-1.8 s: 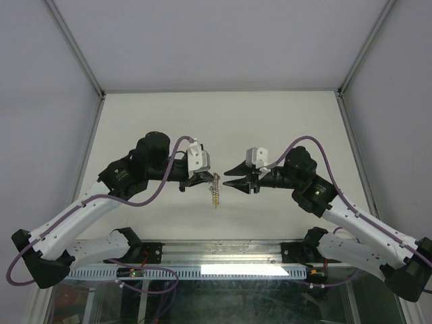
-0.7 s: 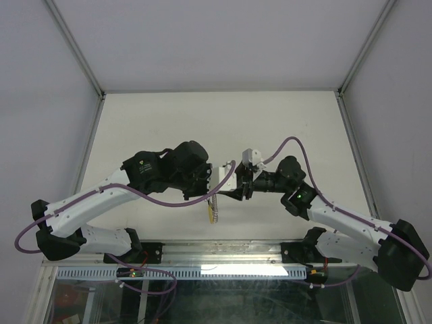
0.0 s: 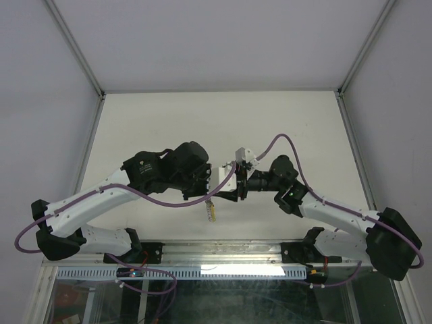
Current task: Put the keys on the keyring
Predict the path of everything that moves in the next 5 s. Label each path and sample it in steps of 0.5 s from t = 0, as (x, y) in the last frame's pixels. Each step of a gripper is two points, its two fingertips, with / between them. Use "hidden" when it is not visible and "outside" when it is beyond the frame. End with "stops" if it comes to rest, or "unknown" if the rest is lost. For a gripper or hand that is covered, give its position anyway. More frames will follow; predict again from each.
large keyring with yellow grip: (210, 205) (211, 204) (212, 204) (212, 204) (212, 204) (214, 204) (216, 203) (218, 204) (217, 204) (218, 202) (219, 199)
robot's left gripper: (206, 189)/(206, 190) (206, 190)/(206, 190) (206, 190)/(206, 191) (207, 186)/(207, 192) (207, 183)/(208, 192) (210, 185)/(211, 193) (212, 191)/(212, 192) (212, 190)/(212, 191) (213, 190)/(213, 191) stops
robot's right gripper: (210, 193)/(210, 186) (208, 191)/(208, 186) (207, 190)/(207, 188) (209, 190)/(209, 190) (214, 189)/(214, 189) (215, 190)/(215, 190) (215, 190)/(215, 190) (216, 190)/(216, 190) (217, 189)/(217, 189) (217, 187)/(217, 186) (217, 181)/(217, 181)

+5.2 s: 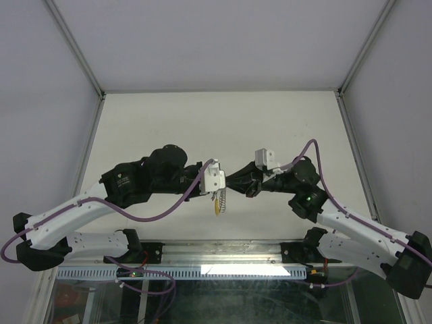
large keyring with yellow grip: (219, 199) (220, 198) (219, 200) (218, 201) (216, 201) (210, 200) (210, 199) (207, 202) (204, 205) (207, 204) (208, 204)
robot's left gripper: (215, 186)/(215, 187) (210, 178)/(211, 189) (216, 179)/(218, 187) (222, 187)/(222, 188) (216, 186)/(217, 187) (206, 188)/(206, 189) (201, 190)/(201, 191) stops
robot's right gripper: (217, 180)/(217, 180) (219, 180)/(219, 180) (219, 183)/(219, 183) (220, 184)/(220, 184) (223, 189)/(223, 182) (221, 184)/(222, 179) (213, 189)/(213, 183) (209, 192)/(208, 185) (207, 192)/(206, 185) (205, 193)/(205, 186) (203, 192)/(203, 186)

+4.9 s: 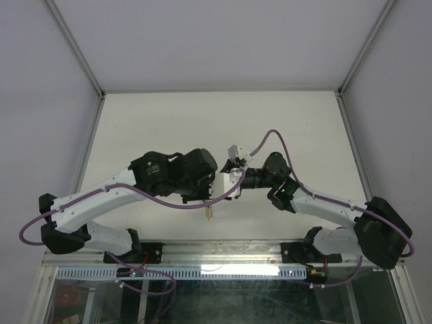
large keyring with yellow grip: (208, 204) (206, 204) (206, 203) (214, 204) (217, 203) (217, 202) (220, 202) (221, 202) (222, 200) (223, 198) (223, 196)
key with blue tag: hidden hidden hidden (211, 196) (212, 196) (214, 196) (216, 196) (217, 196) (217, 195) (217, 192) (218, 189)
robot's left gripper: (201, 192)/(201, 193) (200, 192)/(200, 193) (201, 183)/(201, 192) (203, 181)/(205, 192) (207, 178)/(209, 190) (212, 185)/(212, 192) (215, 190)/(215, 191) stops
robot's right gripper: (203, 192)/(203, 186) (202, 191)/(202, 191) (207, 190)/(207, 190) (212, 189)/(212, 189) (215, 187)/(215, 187) (217, 187)/(217, 187) (217, 187)/(217, 187) (219, 187)/(219, 187) (220, 185)/(220, 185) (221, 183)/(221, 182) (221, 177)/(221, 177)

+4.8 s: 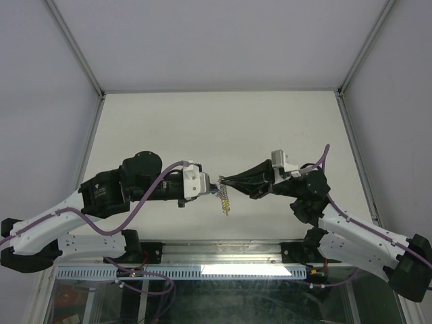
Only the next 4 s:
large keyring with yellow grip: (224, 196) (221, 196) (221, 188) (232, 180) (232, 187) (230, 190) (225, 188) stops
key with blue tag: (217, 190) (218, 187) (218, 180) (230, 175) (230, 179) (226, 176) (217, 168) stops
robot's left gripper: (217, 188)/(217, 190) (218, 188)/(218, 190) (201, 165)/(208, 183) (173, 137)/(197, 154) (173, 143)/(197, 155) (159, 144)/(183, 152) (154, 154)/(177, 158) (154, 156)/(176, 157) (120, 153)/(147, 152)
robot's right gripper: (222, 179)/(222, 179) (221, 177)/(221, 177) (221, 170)/(221, 170) (236, 166)/(236, 166) (240, 173)/(240, 173) (226, 168)/(226, 168) (218, 166)/(227, 160) (229, 157)/(250, 150) (272, 158)/(296, 151)

